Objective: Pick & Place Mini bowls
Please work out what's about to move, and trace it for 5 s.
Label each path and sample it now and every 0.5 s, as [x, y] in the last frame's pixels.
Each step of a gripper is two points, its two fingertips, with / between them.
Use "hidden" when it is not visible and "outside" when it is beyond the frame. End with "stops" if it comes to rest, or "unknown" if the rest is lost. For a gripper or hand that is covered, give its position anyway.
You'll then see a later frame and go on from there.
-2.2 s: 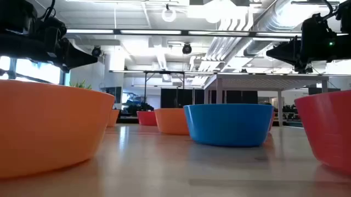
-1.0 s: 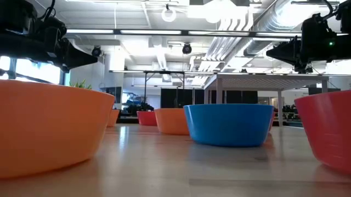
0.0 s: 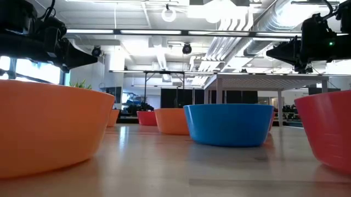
blue bowl: [229, 125] [229, 125] [229, 125] [229, 125] [233, 124] [243, 123] [253, 123] [270, 123] [287, 124] [290, 124] [281, 108]
robot's right gripper: [266, 53]/[266, 53] [268, 49]/[268, 49] [263, 32]/[263, 32] [248, 54]/[248, 54] [257, 69]/[258, 70] [235, 97]/[236, 101] [232, 117]/[232, 117] [275, 100]/[275, 100] [295, 107]/[297, 107] [281, 108]/[282, 110] [283, 126]/[283, 126]

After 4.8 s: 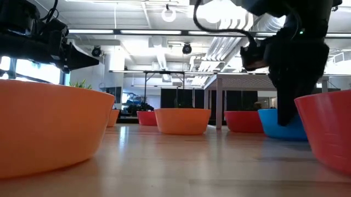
blue bowl: [290, 124] [268, 83] [246, 43] [272, 67] [274, 75] [273, 77] stops
robot's left gripper: [98, 65]/[98, 65] [98, 65]/[98, 65] [98, 65]/[98, 65] [98, 65]/[98, 65] [98, 65]/[98, 65] [98, 65]/[98, 65] [98, 64]/[98, 64] [103, 71]/[103, 71] [115, 81]/[116, 80] [141, 84]/[142, 81] [151, 69]/[151, 68]
robot's right gripper: [280, 126]/[282, 127] [262, 77]/[262, 78] [244, 39]/[244, 39] [267, 67]/[267, 67] [269, 77]/[269, 77] [266, 77]/[267, 77] [244, 53]/[244, 53] [242, 42]/[242, 42] [245, 36]/[245, 36] [243, 45]/[243, 45] [223, 63]/[220, 65]

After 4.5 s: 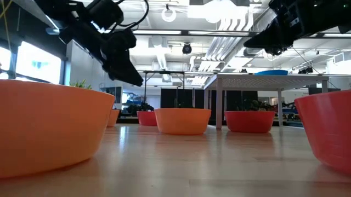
orange bowl: [183, 121] [183, 121] [183, 121] [183, 121] [186, 76] [216, 47] [233, 66] [234, 75] stops
robot's left gripper: [141, 84]/[142, 81] [151, 69]/[151, 68] [144, 76]/[144, 76] [144, 77]/[144, 76] [145, 74]/[145, 74] stops
robot's right gripper: [243, 45]/[243, 45] [223, 63]/[220, 65] [203, 95]/[194, 92] [200, 126]/[195, 123] [195, 87]/[195, 87] [217, 31]/[217, 32] [231, 70]/[231, 70] [230, 76]/[230, 76] [227, 75]/[228, 74] [219, 47]/[219, 47] [239, 50]/[239, 50]

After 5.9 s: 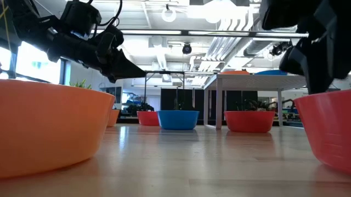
red bowl: [343, 131] [325, 116] [310, 116] [298, 120] [285, 124] [279, 124] [274, 124] [265, 123] [261, 123] [255, 91] [250, 50]
robot's right gripper: [339, 80]/[319, 97] [330, 122]/[328, 123] [290, 109]/[290, 109] [282, 97]/[285, 100] [307, 87]/[291, 92] [327, 108]/[302, 108] [309, 114]/[294, 113] [275, 115]/[272, 116] [280, 117]/[272, 117] [274, 108]/[273, 108] [251, 7]/[251, 8]

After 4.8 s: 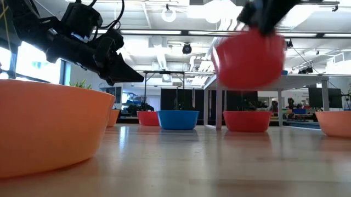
red bowl: [249, 60] [251, 36] [257, 60] [258, 65] [258, 67] stops
robot's left gripper: [143, 79]/[143, 79] [143, 79]/[143, 79] [143, 79]/[143, 79] [143, 79]/[143, 79] [143, 79]/[143, 79] [143, 79]/[143, 79] [143, 79]/[143, 79] [145, 79]/[145, 78] [148, 79]/[148, 79] [123, 75]/[123, 75] [110, 86]/[110, 87]
robot's right gripper: [261, 34]/[260, 35] [248, 27]/[248, 27] [251, 54]/[251, 54] [252, 63]/[252, 63] [254, 53]/[255, 54] [244, 47]/[244, 48] [228, 57]/[228, 57] [231, 59]/[231, 59] [238, 45]/[238, 45] [225, 23]/[225, 23] [231, 26]/[231, 26]

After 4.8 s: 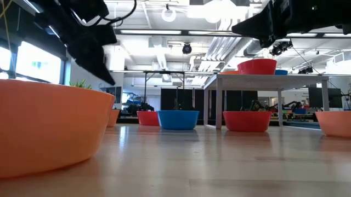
orange bowl: [104, 118] [104, 118] [105, 118] [114, 110] [140, 88] [173, 86] [183, 108] [180, 115] [182, 116] [185, 117] [188, 119]
robot's left gripper: [113, 84]/[113, 84] [105, 95]/[105, 95] [106, 111]/[106, 113] [107, 111]/[107, 111] [138, 68]/[138, 68] [169, 81]/[169, 81] [182, 93]/[181, 93] [159, 79]/[158, 79] [125, 49]/[125, 49] [119, 58]/[119, 58] [119, 61]/[119, 61]
robot's right gripper: [232, 28]/[232, 28] [231, 20]/[231, 20] [234, 11]/[234, 11] [234, 8]/[234, 8] [234, 8]/[234, 8] [234, 10]/[234, 10] [234, 11]/[234, 11] [232, 21]/[232, 21] [225, 39]/[225, 39] [214, 74]/[211, 74] [209, 112]/[199, 106]

